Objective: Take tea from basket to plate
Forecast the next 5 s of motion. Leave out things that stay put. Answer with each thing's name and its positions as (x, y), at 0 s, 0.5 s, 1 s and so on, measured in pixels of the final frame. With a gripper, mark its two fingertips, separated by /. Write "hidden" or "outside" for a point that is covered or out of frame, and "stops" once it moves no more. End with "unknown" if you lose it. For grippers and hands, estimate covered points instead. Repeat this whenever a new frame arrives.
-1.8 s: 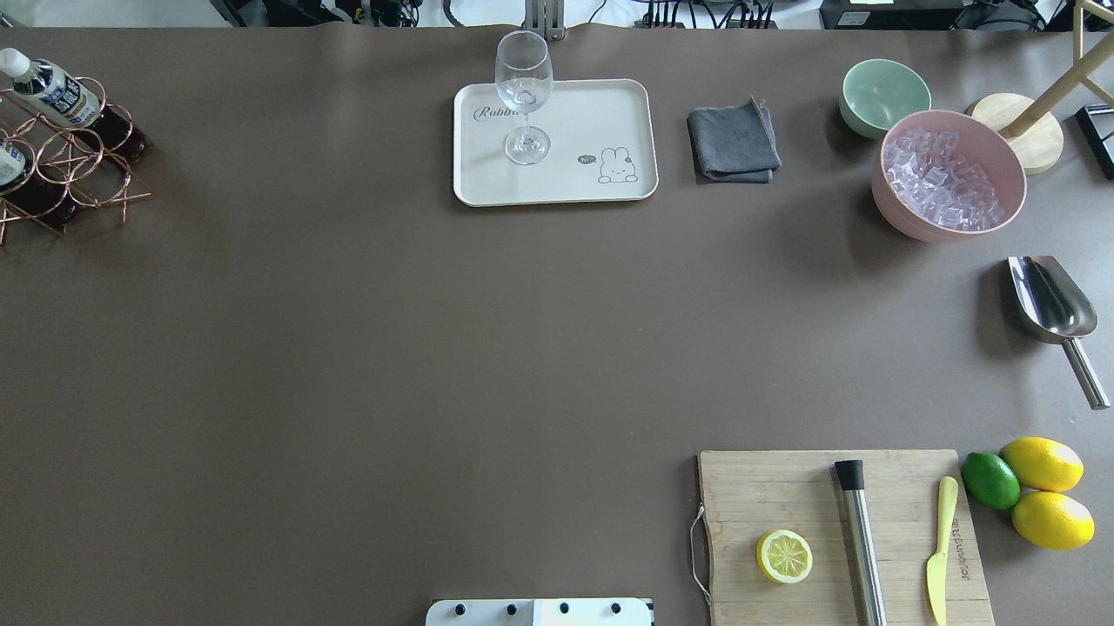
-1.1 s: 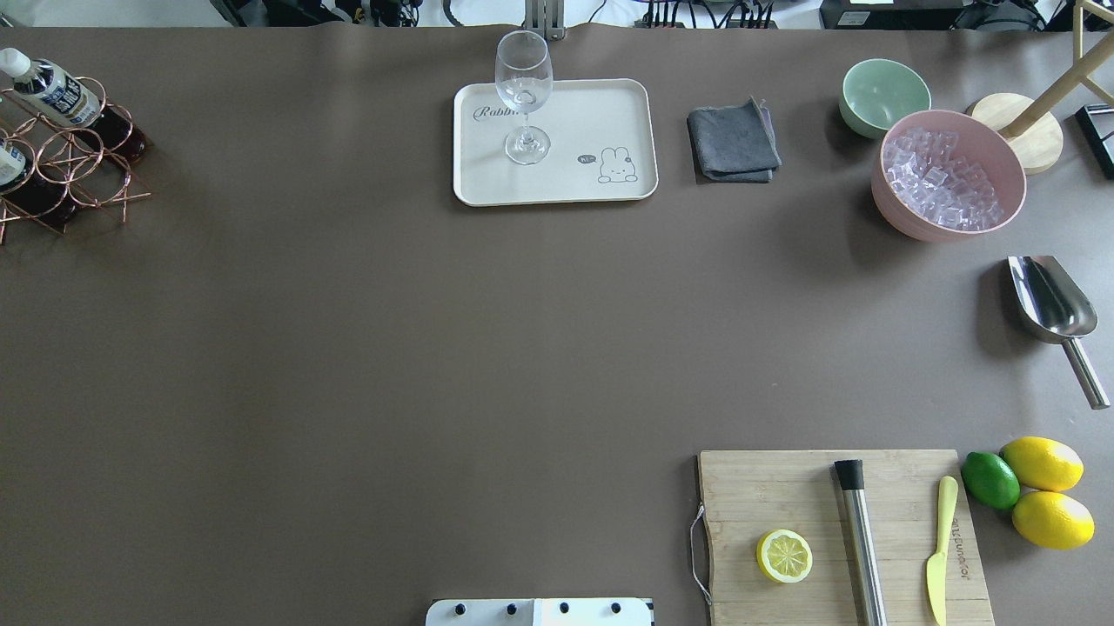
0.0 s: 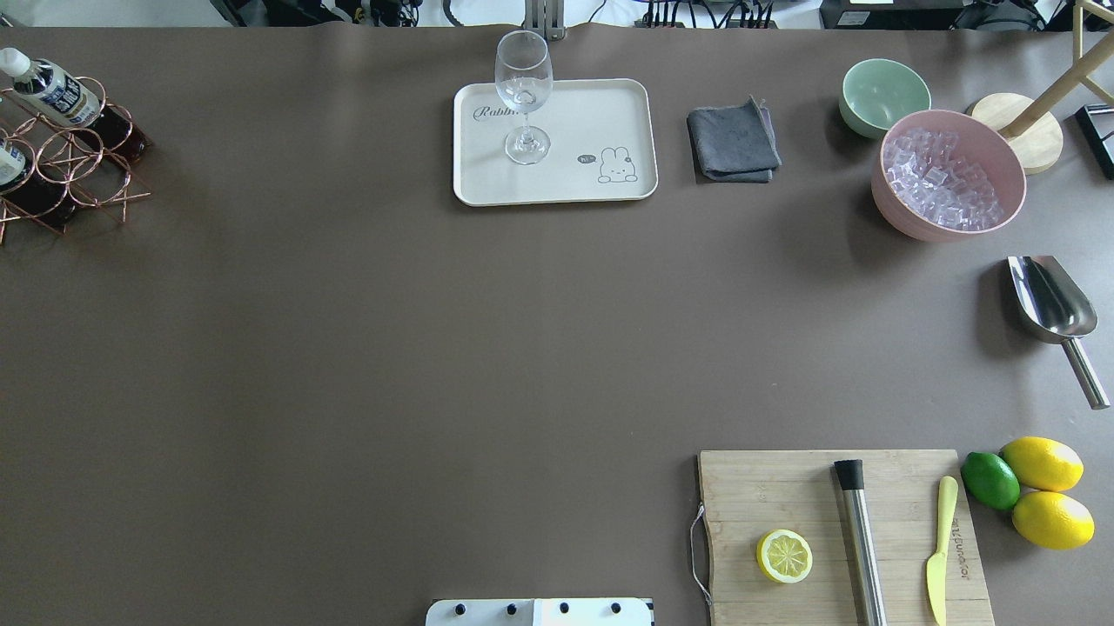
copper wire basket: (38, 150) (38, 150) (51, 145) (64, 139) (103, 141) (197, 157) (314, 202) (440, 276) (484, 337) (496, 345) (509, 353)
tea bottle with white cap: (75, 106) (75, 106) (94, 95) (115, 84) (164, 84) (274, 108) (398, 155) (521, 228) (564, 291) (575, 298) (586, 304)
tea bottle with white cap: (9, 174) (9, 174) (20, 166) (32, 157) (73, 158) (175, 178) (299, 224) (430, 297) (475, 361) (487, 370) (500, 379)
tea bottle with white cap: hidden hidden hidden hidden hidden hidden (244, 149) (367, 225) (414, 289) (426, 296) (438, 303)
robot's left gripper: outside outside outside outside outside (99, 11)/(95, 32) (262, 69)/(260, 90) (402, 162)/(401, 184) (454, 228)/(453, 250) (469, 258)/(468, 279) (478, 265)/(478, 287)
robot's right gripper: outside outside outside outside outside outside outside (1040, 163)/(1110, 149) (882, 144)/(941, 120) (815, 142)/(864, 108) (690, 173)/(739, 127)

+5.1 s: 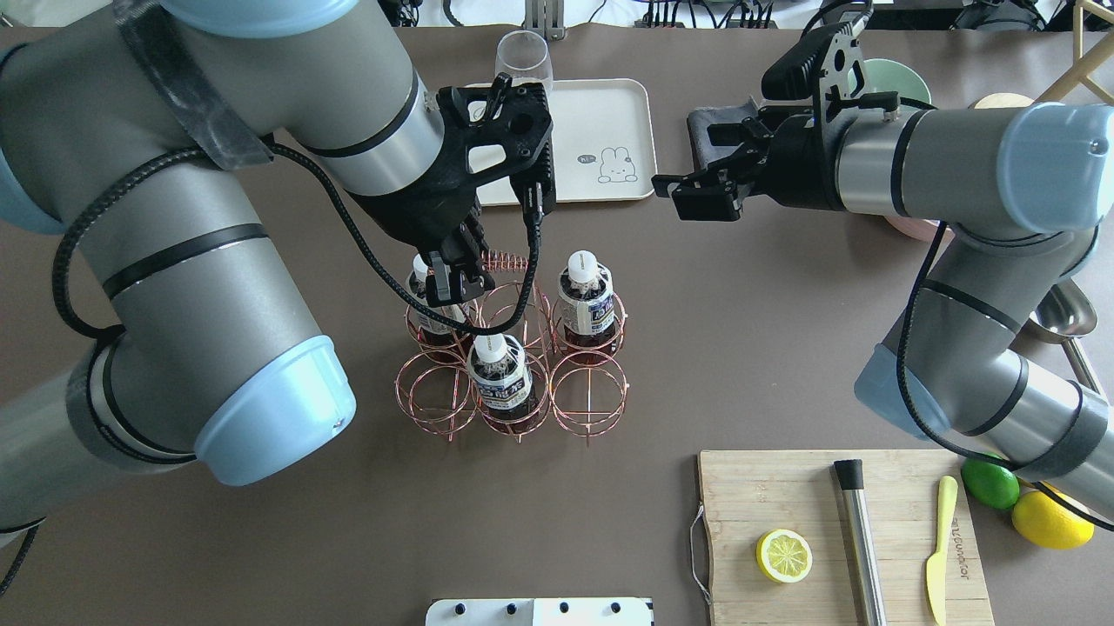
copper wire basket: (512, 355) (510, 356) (512, 356) (512, 356) (514, 354) (516, 352) (519, 350) (518, 349) (517, 348) (517, 346) (519, 330)
tea bottle with white cap: (588, 306) (588, 309) (588, 309) (588, 309) (590, 304) (593, 298) (595, 292) (614, 232) (634, 168) (677, 94) (700, 23)
tea bottle with white cap: (503, 381) (500, 382) (501, 383) (501, 383) (504, 380) (507, 377) (510, 374) (510, 374) (510, 374) (510, 372) (512, 355)
robot's left gripper: (478, 266)/(479, 287) (479, 266)/(480, 287) (478, 266)/(479, 287) (479, 265)/(480, 287) (479, 265)/(480, 287) (479, 265)/(479, 287) (478, 264)/(478, 286) (477, 264)/(478, 286) (476, 262)/(476, 284) (473, 255)/(474, 277) (453, 215)/(454, 237)
robot's right gripper: (665, 178)/(715, 132) (598, 210)/(653, 165) (562, 262)/(621, 216) (550, 300)/(607, 250) (555, 292)/(611, 240) (555, 274)/(597, 236) (567, 249)/(588, 231) (574, 179)/(598, 162) (610, 71)/(637, 55) outside outside

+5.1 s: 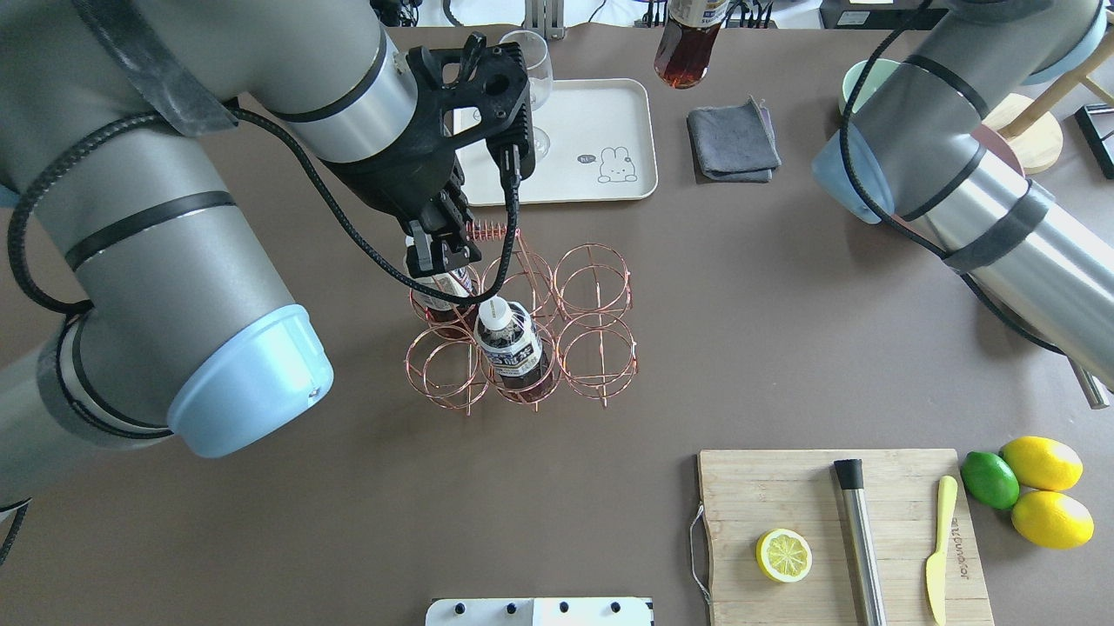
copper wire basket: (520, 323) (469, 260) (317, 158) (152, 97) (102, 94) (51, 105) (33, 118) (34, 128) (42, 124) stops
tea bottle with white cap: (698, 7) (645, 25) (631, 69) (615, 88) stops
tea bottle with white cap: (513, 348) (460, 287) (302, 180) (129, 108) (78, 107) (24, 130) (6, 146) (4, 152) (9, 143) stops
tea bottle with white cap: (446, 292) (393, 229) (237, 113) (88, 47) (50, 31) hidden hidden hidden hidden hidden hidden
robot's left gripper: (441, 194)/(442, 216) (320, 86)/(320, 107) outside/(148, 0) outside outside outside outside outside outside stops
robot's right gripper: outside outside (612, 15)/(633, 4) (597, 31)/(618, 21) (598, 34)/(619, 24) (585, 41)/(638, 15) (588, 34)/(645, 4) (670, 47)/(727, 18) (862, 102)/(926, 82) (1027, 169)/(1101, 158) outside

